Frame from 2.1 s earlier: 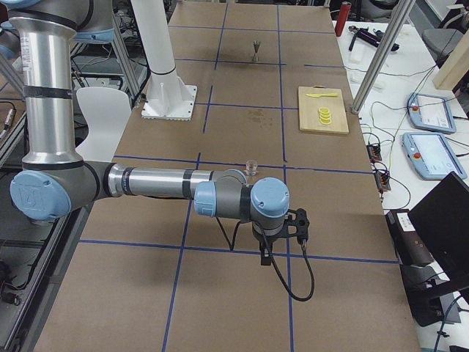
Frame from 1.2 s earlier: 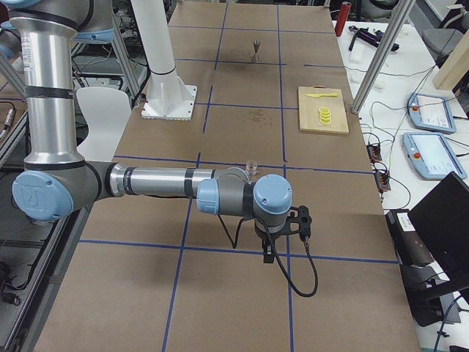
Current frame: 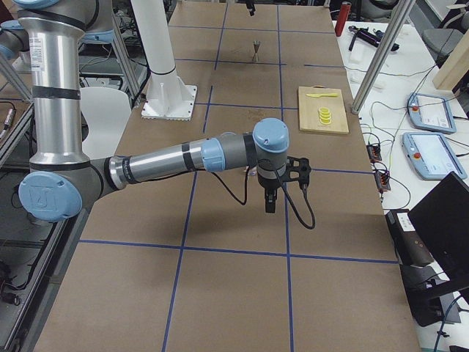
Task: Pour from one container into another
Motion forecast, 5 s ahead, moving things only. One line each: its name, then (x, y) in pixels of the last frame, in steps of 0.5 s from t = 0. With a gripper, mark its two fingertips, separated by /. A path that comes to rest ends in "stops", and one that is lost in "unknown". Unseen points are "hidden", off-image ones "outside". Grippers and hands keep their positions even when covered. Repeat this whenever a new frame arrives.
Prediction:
robot's left gripper: (254, 17)/(252, 21) (248, 30)/(248, 36) (245, 35)/(246, 42) (250, 42)/(251, 50) (255, 48)/(257, 56) (257, 49)/(259, 57) (258, 52)/(260, 57) (259, 54)/(260, 57) (260, 54)/(261, 56) stops
robot's right gripper: (270, 180)/(269, 204) (264, 158)/(261, 179) (256, 153)/(253, 174) (249, 148)/(244, 168) (234, 142)/(229, 161) (230, 140)/(224, 158) (229, 139)/(223, 158) (228, 139)/(223, 158) (228, 139)/(223, 157) (227, 137)/(222, 154) (227, 137)/(222, 153)

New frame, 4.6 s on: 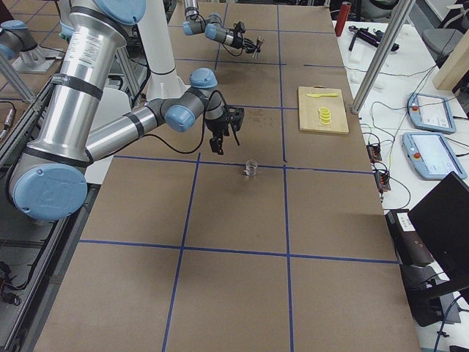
robot's right gripper: (227, 136)/(222, 153) (227, 137)/(223, 153) (234, 141)/(232, 157) (240, 150)/(240, 166) (243, 153)/(244, 168) (245, 156)/(247, 170) (246, 158)/(249, 172) (250, 163)/(252, 177) (253, 162)/(255, 176) stops

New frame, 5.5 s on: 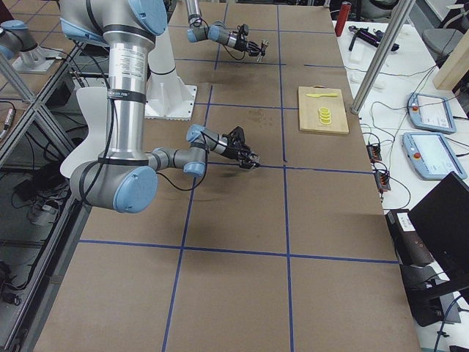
small clear glass cup: (254, 161) (256, 150) (259, 138) (260, 125) (262, 112) (263, 102) (261, 98) (261, 94) (260, 91) stops
steel jigger: (262, 51) (262, 56) (261, 62) (258, 70) (255, 78) (252, 85) (250, 91) (248, 93) stops
robot's left gripper: (265, 55)/(265, 57) (264, 59)/(264, 61) (264, 67)/(264, 69) (259, 77)/(257, 79) (251, 86)/(249, 88) (252, 97)/(250, 98) (252, 98)/(249, 99) (252, 100)/(250, 102) stops
robot's right gripper: (258, 160)/(259, 167) (261, 148)/(264, 155) (263, 131)/(266, 138) (264, 113)/(269, 119) (264, 102)/(270, 106) (266, 96)/(273, 100) (262, 96)/(269, 99) (261, 91)/(267, 93) (261, 89)/(268, 91) (263, 88)/(269, 89) (264, 88)/(271, 88)

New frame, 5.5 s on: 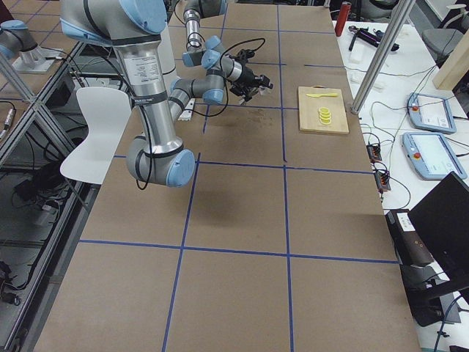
robot's right gripper: (265, 88)/(272, 87) (264, 88)/(271, 86) (263, 85)/(269, 82) (263, 85)/(269, 81) (263, 86)/(270, 82) (264, 86)/(270, 82) (264, 86)/(269, 81) stops

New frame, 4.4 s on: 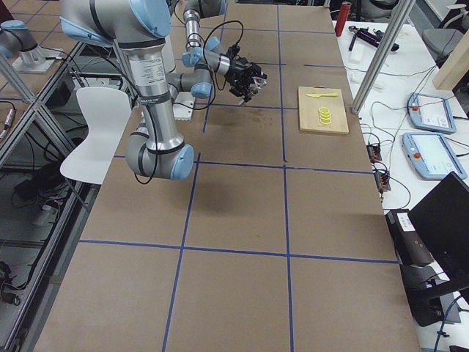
small clear glass cup: (260, 81) (260, 82) (260, 84) (260, 85) (261, 88) (263, 99) (266, 111) (267, 121) (267, 132) (268, 140) (266, 143)
steel jigger: (247, 96) (247, 96) (247, 96) (247, 96) (248, 94) (253, 85) (258, 76) (262, 62) (265, 46) (266, 40) (265, 40)
robot's left gripper: (250, 102)/(248, 104) (250, 102)/(248, 104) (250, 102)/(248, 104) (250, 102)/(247, 103) (250, 101)/(248, 103) (250, 98)/(248, 99) (258, 86)/(257, 87) (267, 66)/(266, 68) (269, 48)/(269, 50) (269, 42)/(269, 44) (268, 42)/(268, 43)
robot's right gripper: (262, 83)/(267, 78) (262, 84)/(267, 79) (262, 83)/(267, 80) (262, 82)/(267, 80) (264, 84)/(268, 86) (268, 91)/(271, 97) (273, 106)/(274, 114) (273, 123)/(273, 132) (276, 131)/(274, 140) (276, 138)/(274, 147) (274, 144)/(273, 153)

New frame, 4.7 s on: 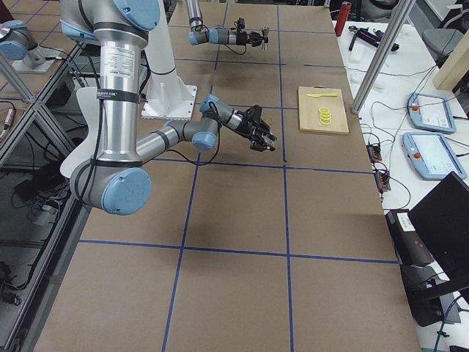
small clear glass cup: (268, 143) (265, 144) (261, 144) (260, 146) (259, 147) (259, 148) (259, 150) (259, 150) (258, 150) (257, 150) (255, 154)
steel jigger: (265, 39) (265, 40) (264, 42) (263, 43) (261, 45) (260, 46) (259, 48) (258, 49) stops
robot's left gripper: (268, 42)/(269, 43) (268, 43)/(268, 44) (268, 45)/(268, 47) (266, 45)/(267, 47) (265, 48)/(265, 50) (263, 50)/(263, 52) (262, 52)/(262, 54) (262, 53)/(262, 55) (261, 52)/(262, 56) (259, 52)/(259, 59) (256, 50)/(256, 58)
robot's right gripper: (276, 141)/(275, 150) (272, 144)/(271, 153) (268, 143)/(267, 152) (266, 143)/(265, 152) (266, 144)/(265, 153) (266, 145)/(265, 154) (266, 147)/(265, 155) (266, 148)/(265, 156) stops

